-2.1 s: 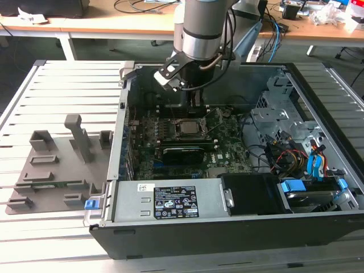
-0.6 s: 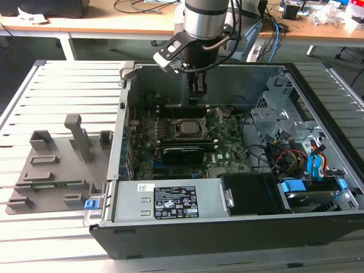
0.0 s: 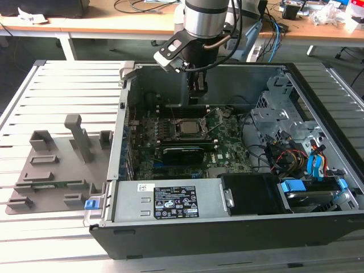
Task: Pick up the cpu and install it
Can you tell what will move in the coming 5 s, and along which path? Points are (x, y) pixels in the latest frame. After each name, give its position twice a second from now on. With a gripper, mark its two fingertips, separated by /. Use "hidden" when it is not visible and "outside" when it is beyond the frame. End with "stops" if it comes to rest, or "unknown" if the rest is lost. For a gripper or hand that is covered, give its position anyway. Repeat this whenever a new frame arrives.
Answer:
gripper: (192, 107)/(192, 107) (192, 107)/(192, 107) (192, 107)/(192, 107) (199, 107)/(199, 107) (207, 107)/(207, 107) (213, 107)/(213, 107) (222, 107)/(222, 107) (227, 109)/(227, 109) (237, 109)/(237, 109) (235, 113)/(235, 113) (228, 113)/(228, 113)

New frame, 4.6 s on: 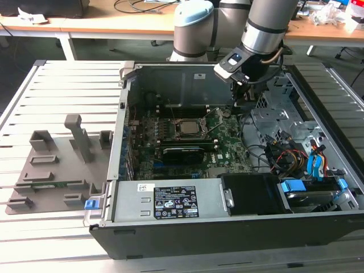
metal CPU socket cover: (213, 120) (213, 120) (213, 120) (213, 120) (213, 120) (213, 120) (211, 119) (209, 119) (206, 118) (204, 117) (200, 120)
gripper: (234, 113)/(234, 113) (227, 113)/(227, 113) (218, 114)/(218, 114) (212, 114)/(212, 114) (213, 113)/(213, 113) (223, 112)/(223, 112) (229, 115)/(228, 115) (224, 118)/(224, 117) (215, 118)/(215, 118) (210, 118)/(210, 118) (205, 118)/(205, 118)

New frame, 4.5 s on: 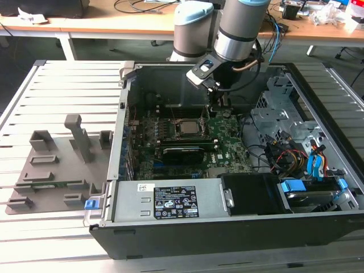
metal CPU socket cover: (204, 117) (200, 120) (195, 123) (191, 126) stops
gripper: (210, 118)/(210, 118) (205, 118)/(205, 118) (200, 119)/(200, 119) (195, 123)/(195, 123) (184, 124)/(184, 124) (178, 125)/(178, 125) (181, 129)/(181, 128) (181, 129)/(181, 129) (184, 130)/(184, 130) (190, 130)/(190, 130) (192, 127)/(192, 127)

